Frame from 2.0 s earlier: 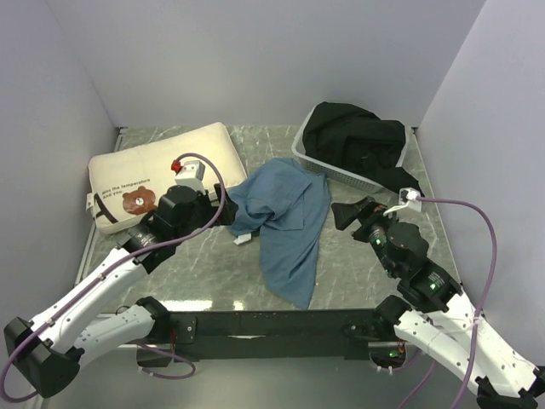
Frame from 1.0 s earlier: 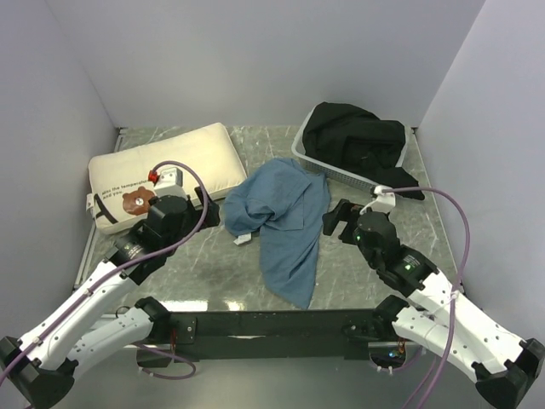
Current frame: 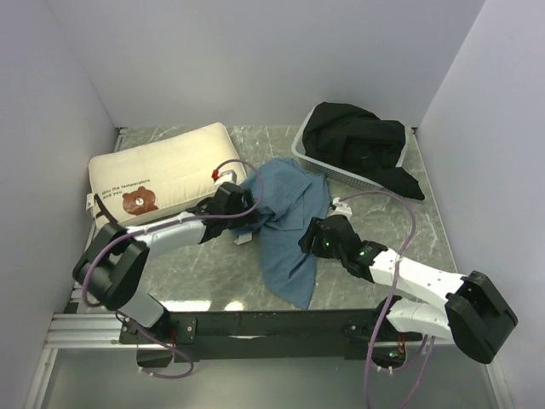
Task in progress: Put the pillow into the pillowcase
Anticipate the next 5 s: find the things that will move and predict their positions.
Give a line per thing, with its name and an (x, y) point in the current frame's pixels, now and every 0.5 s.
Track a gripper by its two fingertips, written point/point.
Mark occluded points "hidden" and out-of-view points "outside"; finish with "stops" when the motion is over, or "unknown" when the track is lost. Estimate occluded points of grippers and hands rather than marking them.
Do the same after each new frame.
blue pillowcase: (284, 222) (286, 222) (275, 208) (294, 211) (295, 225) (296, 226) (297, 225) (304, 206) (317, 204) (331, 211) (324, 239)
robot's left gripper: (235, 220)/(257, 215) (241, 208)/(241, 208) (180, 155)/(180, 155) (185, 184)/(200, 179) (190, 236)/(206, 225) (209, 240)/(220, 232) (218, 217)/(218, 217) (198, 164)/(198, 164) (173, 122)/(173, 122) (224, 175)/(224, 175) (231, 254)/(231, 254)
robot's right gripper: (300, 242)/(315, 245) (304, 253)/(304, 253) (363, 196)/(363, 196) (371, 189)/(384, 196) (326, 230)/(342, 234) (326, 244)/(341, 248) (326, 247)/(327, 247) (384, 167)/(384, 167) (452, 137)/(452, 137) (446, 144)/(460, 156) (324, 223)/(342, 227)

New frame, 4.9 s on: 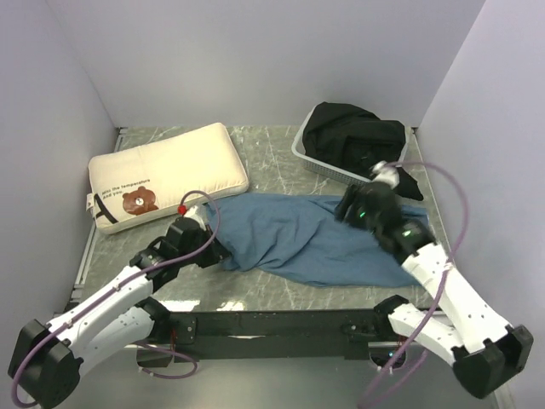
blue pillowcase: (324, 239) (324, 239) (326, 239) (328, 247) (326, 249) (325, 250) (323, 247) (323, 243) stops
robot's left gripper: (230, 254)/(230, 254) (231, 246)/(231, 246) (232, 233)/(232, 233) (241, 266)/(261, 265) (206, 228)/(228, 215) (201, 231)/(219, 216) (227, 208)/(227, 208) (231, 176)/(231, 176) (229, 184)/(230, 184) (229, 186)/(229, 186) (230, 165)/(231, 165)
robot's right gripper: (336, 209)/(354, 215) (289, 273)/(307, 271) (314, 265)/(314, 265) (336, 264)/(346, 266) (267, 270)/(282, 266) (222, 272)/(237, 265) (262, 280)/(262, 280) (221, 266)/(241, 258) (219, 249)/(239, 244) (227, 240)/(230, 239) (257, 263)/(257, 263)

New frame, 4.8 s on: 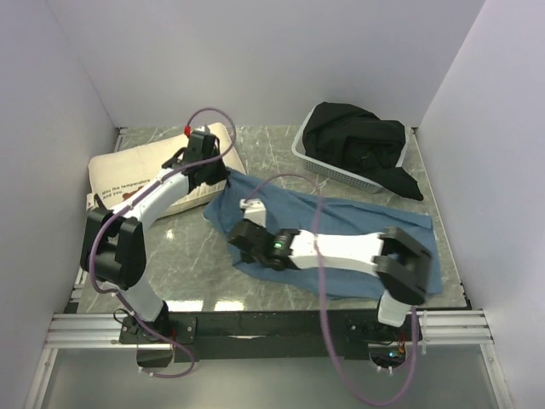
cream pillow with bear print: (167, 177) (167, 177) (167, 177) (167, 177) (167, 177) (167, 177) (167, 177) (167, 177) (159, 181) (152, 195) (155, 215)
robot's left gripper: (228, 176)/(228, 176) (236, 190)/(236, 190) (230, 195)/(247, 190) (228, 182)/(250, 174) (197, 170)/(219, 157) (189, 168)/(213, 153) (199, 168)/(224, 156) (219, 166)/(245, 163) (216, 168)/(216, 168) (193, 191)/(193, 191) (189, 225)/(189, 225)
robot's right gripper: (245, 250)/(245, 250) (258, 287)/(258, 287) (257, 307)/(269, 300) (243, 242)/(258, 238) (222, 229)/(240, 221) (233, 216)/(248, 210) (269, 211)/(269, 211) (271, 220)/(271, 220) (267, 220)/(267, 220) (257, 200)/(257, 200) (259, 187)/(259, 187)

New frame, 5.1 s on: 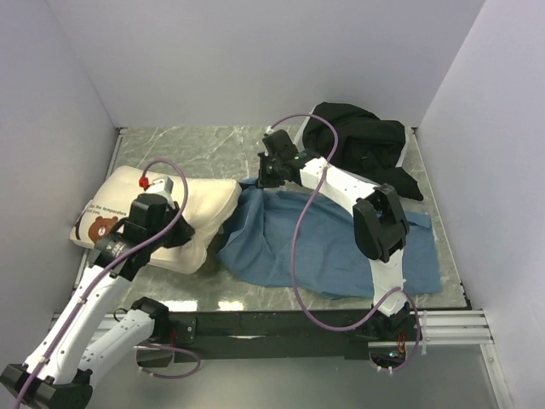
cream pillow with bear print: (155, 218) (158, 220) (161, 216) (164, 212) (165, 212) (167, 211) (178, 212) (187, 213) stops
blue pillowcase: (325, 242) (325, 242) (326, 242) (327, 241) (326, 239) (327, 238) (330, 239) (336, 242) (338, 243) stops
robot's left gripper: (192, 230)/(192, 230) (200, 236)/(200, 236) (211, 232)/(211, 232) (224, 216)/(224, 216) (227, 211)/(227, 211) (227, 212)/(227, 212) (235, 208)/(235, 208) (247, 222)/(256, 218) (203, 214)/(227, 199) (190, 223)/(212, 207) (211, 224)/(211, 224)
robot's right gripper: (258, 186)/(258, 186) (259, 187)/(259, 187) (249, 193)/(249, 193) (237, 203)/(252, 200) (248, 252)/(266, 249) (247, 249)/(247, 249) (231, 265)/(231, 265) (244, 262)/(246, 262) (257, 231)/(271, 228) (260, 189)/(271, 188) (267, 186)/(267, 186)

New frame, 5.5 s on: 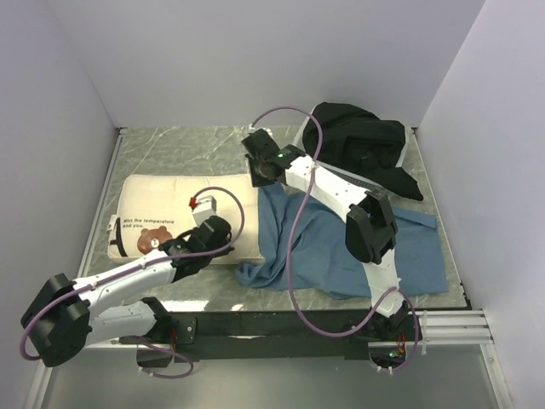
cream pillow with bear print: (191, 219) (189, 221) (187, 223) (186, 224) (190, 228) (193, 233) (193, 236) (195, 242) (198, 235) (198, 234) (187, 229)
blue pillowcase: (342, 244) (342, 244) (342, 244) (341, 244) (344, 250) (344, 253) (342, 251) (343, 251) (338, 239) (338, 235) (324, 239)
robot's left gripper: (228, 241)/(228, 241) (226, 254)/(237, 251) (181, 191)/(206, 176) (201, 187)/(224, 181) (222, 189)/(222, 189) (235, 200)/(235, 200) (236, 200)/(236, 200) (238, 207)/(238, 207) (232, 193)/(232, 193) (231, 193)/(231, 193) (217, 191)/(217, 191)
robot's right gripper: (258, 183)/(258, 183) (244, 194)/(244, 194) (249, 192)/(260, 190) (246, 172)/(260, 170) (255, 185)/(255, 185) (249, 179)/(249, 179) (244, 173)/(244, 173) (236, 179)/(236, 179) (239, 190)/(263, 184) (246, 243)/(266, 233) (225, 238)/(225, 238)

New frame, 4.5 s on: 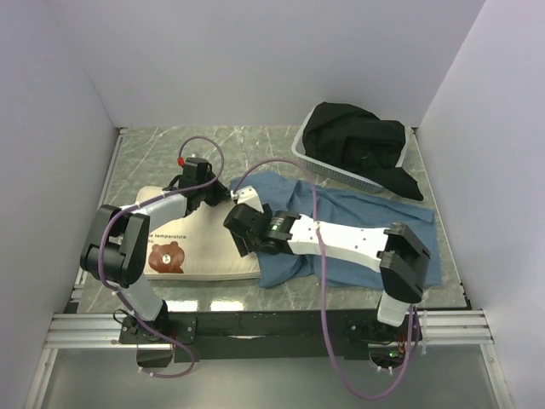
cream pillow with bear print: (198, 234) (186, 228) (181, 224) (180, 223) (177, 222) (180, 215) (173, 219) (148, 202) (149, 198) (157, 213) (161, 208)
blue pillowcase: (338, 235) (324, 239) (320, 240) (321, 239) (319, 238) (321, 234) (321, 236) (294, 239) (276, 262) (280, 266) (283, 263)
robot's left gripper: (231, 193)/(231, 193) (217, 191)/(217, 191) (212, 190)/(216, 185) (155, 215)/(171, 190) (169, 267)/(178, 240) (185, 238)/(185, 237) (179, 235)/(180, 234) (161, 209)/(161, 209) (159, 202)/(160, 202) (166, 217)/(166, 217) (169, 213)/(169, 213)
robot's right gripper: (246, 243)/(266, 233) (225, 238)/(225, 238) (247, 257)/(247, 257) (242, 245)/(242, 245) (231, 232)/(231, 232) (228, 265)/(252, 252) (237, 268)/(253, 259) (214, 217)/(215, 217) (210, 234)/(221, 227) (210, 244)/(230, 228) (200, 268)/(218, 244)

